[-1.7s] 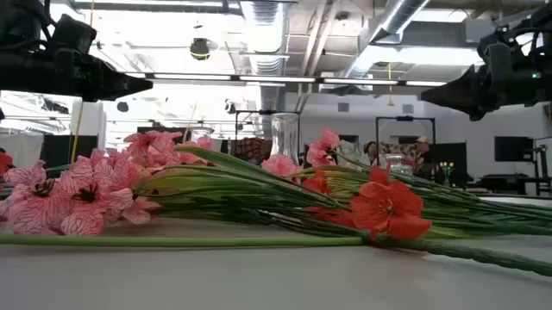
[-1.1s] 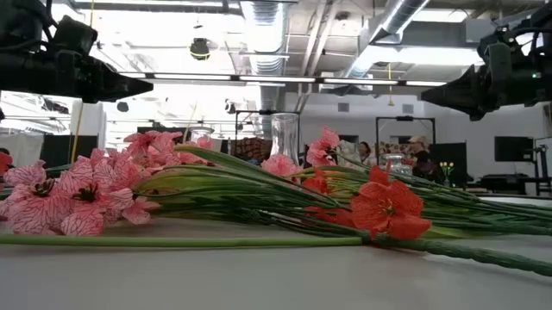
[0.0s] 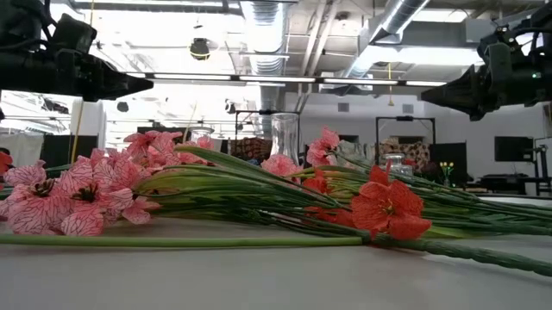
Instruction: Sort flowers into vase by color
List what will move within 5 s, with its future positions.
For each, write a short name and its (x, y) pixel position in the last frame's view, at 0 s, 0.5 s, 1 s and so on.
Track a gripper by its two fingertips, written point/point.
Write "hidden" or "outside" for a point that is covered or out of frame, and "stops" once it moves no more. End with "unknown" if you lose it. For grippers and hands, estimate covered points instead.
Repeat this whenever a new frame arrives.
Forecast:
red flower bunch: (3, 165) (3, 165) (3, 165) (3, 165) (3, 165) (3, 165) (3, 165) (3, 165) (2, 165) (4, 157) (17, 118)
robot's left gripper: (152, 89)/(152, 89) (153, 92)/(152, 90) (152, 98)/(153, 82) (130, 65)/(125, 39) (69, 63)/(80, 33) outside outside outside outside outside outside

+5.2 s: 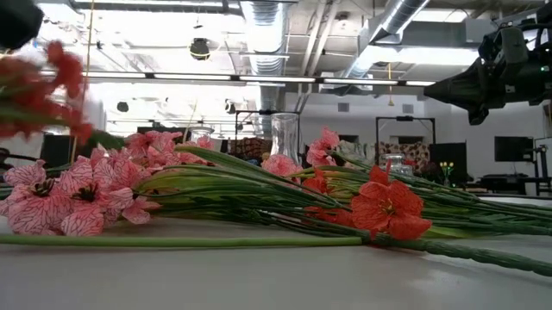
red flower bunch: (22, 102) (91, 40) (154, 17) (185, 12) (195, 17) (202, 34) (210, 50) (210, 71) (224, 88) stops
robot's left gripper: outside (112, 44)/(112, 44) outside outside (200, 18)/(200, 18) (210, 46)/(211, 46) (211, 64)/(215, 63) (196, 77)/(208, 75) (159, 88)/(170, 80) (152, 102)/(159, 88) (171, 94)/(178, 77)
robot's right gripper: (424, 92)/(424, 94) (424, 92)/(424, 93) (424, 92)/(424, 93) (424, 92)/(424, 93) (424, 92)/(424, 93) (424, 92)/(424, 94) (424, 92)/(424, 94) (424, 92)/(424, 93) (424, 90)/(424, 92) (439, 43)/(427, 66) (444, 36)/(426, 71)

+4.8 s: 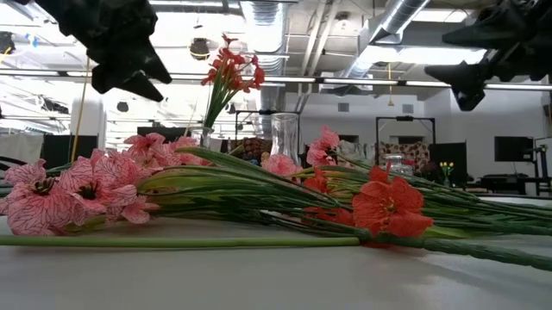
pink flower bunch: (362, 174) (362, 174) (362, 174) (362, 174) (367, 177) (362, 168) (366, 115) (382, 37) (388, 40) (393, 43) (393, 54)
robot's left gripper: (162, 98)/(169, 83) (176, 103)/(183, 88) (186, 126)/(194, 116) (191, 122)/(199, 111) (192, 120)/(200, 109) stops
robot's right gripper: (441, 41)/(425, 71) (431, 32)/(413, 70) (389, 103)/(391, 134) (374, 165)/(384, 189) (376, 196)/(385, 213) (381, 185)/(382, 187) (377, 117)/(377, 119) (382, 25)/(383, 26) outside/(389, 0) (394, 36)/(395, 37) (400, 44)/(401, 44)

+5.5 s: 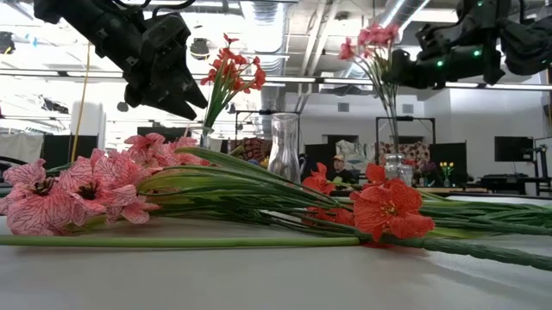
pink flower bunch: (383, 76) (382, 77) (397, 91) (411, 96) (421, 97) (423, 97) stops
pink flower bunch: (128, 165) (128, 165) (128, 165) (128, 165) (128, 165) (128, 165) (128, 165) (128, 167) (126, 138) (143, 75) (172, 30)
thick light green flower stem: (179, 242) (179, 242) (179, 242) (179, 242) (179, 242) (179, 242) (179, 242) (179, 242) (165, 242) (162, 245) (167, 251)
robot's left gripper: (195, 117)/(204, 107) (195, 117)/(204, 108) (195, 117)/(204, 108) (195, 117)/(204, 108) (191, 119)/(194, 105) (112, 124)/(112, 91) (33, 182)/(36, 155) (42, 207)/(43, 195) (58, 176)/(58, 175) (135, 58)/(135, 58) outside
robot's right gripper: (383, 77)/(384, 78) (382, 81)/(384, 82) (396, 100)/(406, 99) (415, 109)/(424, 108) (403, 85)/(409, 90) (402, 88)/(403, 96) (381, 80)/(381, 90) (377, 75)/(378, 85) (376, 73)/(376, 83) (369, 61)/(370, 74) (359, 37)/(361, 54)

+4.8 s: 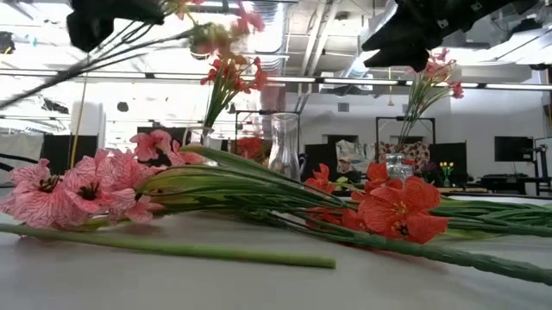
pink flower bunch: (160, 36) (187, 23) (237, 17) (306, 17) (327, 16) (332, 13) (358, 8) (382, 13) (394, 30) (390, 46) (386, 55)
robot's left gripper: (164, 18)/(164, 18) outside outside outside outside outside outside outside outside stops
robot's right gripper: (362, 47)/(364, 63) (348, 7)/(347, 30) outside/(316, 23) outside/(302, 23) outside/(306, 6) outside outside (367, 25)/(367, 26) (382, 63)/(383, 64) (379, 83)/(379, 83) (371, 96)/(372, 97)

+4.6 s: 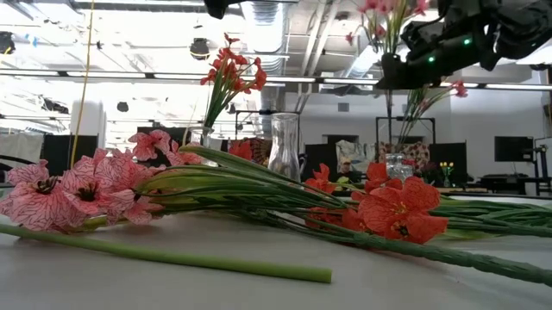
pink flower bunch: (389, 50) (384, 57) (379, 64) (373, 68) (366, 73) stops
robot's left gripper: outside outside outside outside outside outside outside (277, 14)/(280, 1) (264, 35)/(265, 20) stops
robot's right gripper: (376, 85)/(377, 85) (370, 100)/(371, 100) (373, 107)/(375, 107) (374, 115)/(379, 115) (381, 126)/(393, 125) (387, 109)/(398, 109) (388, 83)/(397, 84) (403, 61)/(410, 64) (411, 36)/(415, 45) (451, 28)/(442, 45) (513, 124)/(484, 128)

